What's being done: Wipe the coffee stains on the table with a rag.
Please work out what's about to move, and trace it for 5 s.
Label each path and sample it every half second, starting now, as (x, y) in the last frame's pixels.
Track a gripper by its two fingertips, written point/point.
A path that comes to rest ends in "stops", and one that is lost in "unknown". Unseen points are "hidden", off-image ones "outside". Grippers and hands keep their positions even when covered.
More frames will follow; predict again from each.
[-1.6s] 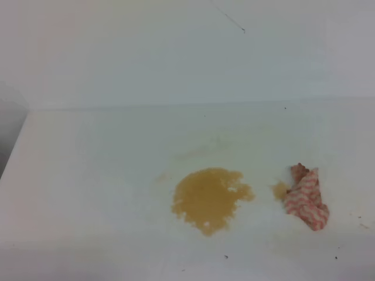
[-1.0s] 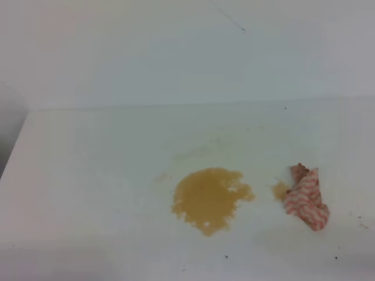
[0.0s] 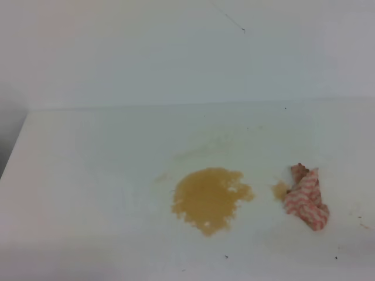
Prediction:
pink striped rag: (307, 197) (307, 197) (307, 197) (307, 197) (307, 197) (307, 197) (307, 197) (307, 197) (295, 194) (272, 189) (218, 190)
black robot gripper: outside outside outside outside outside outside outside (295, 197)/(289, 179) (282, 199)/(277, 183) (256, 196)/(254, 187) (202, 202)/(199, 194)

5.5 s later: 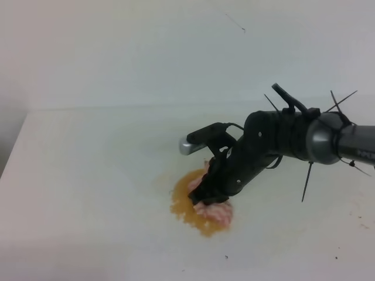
pink striped rag: (212, 196) (237, 180) (224, 196) (210, 211) (196, 223) (181, 222) (180, 210) (200, 183) (234, 172) (267, 166) (298, 163)
black robot gripper: (194, 203)/(191, 194) (219, 191)/(215, 182) (203, 207)/(200, 199) (188, 224)/(184, 215) (175, 238)/(171, 229) (169, 241)/(164, 233) (172, 230)/(167, 222) (190, 196)/(186, 189) (224, 178)/(220, 170) (259, 167)/(254, 159) (291, 164)/(287, 156)

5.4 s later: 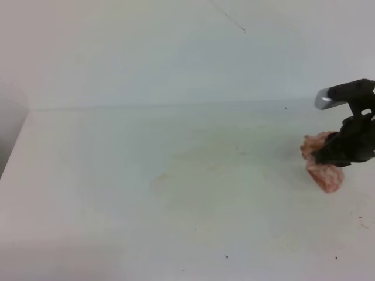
pink striped rag: (323, 160) (312, 178) (310, 182) stops
black robot gripper: (316, 162)/(313, 154) (333, 137)/(323, 118) (369, 127)/(347, 94) outside outside outside outside outside outside outside outside

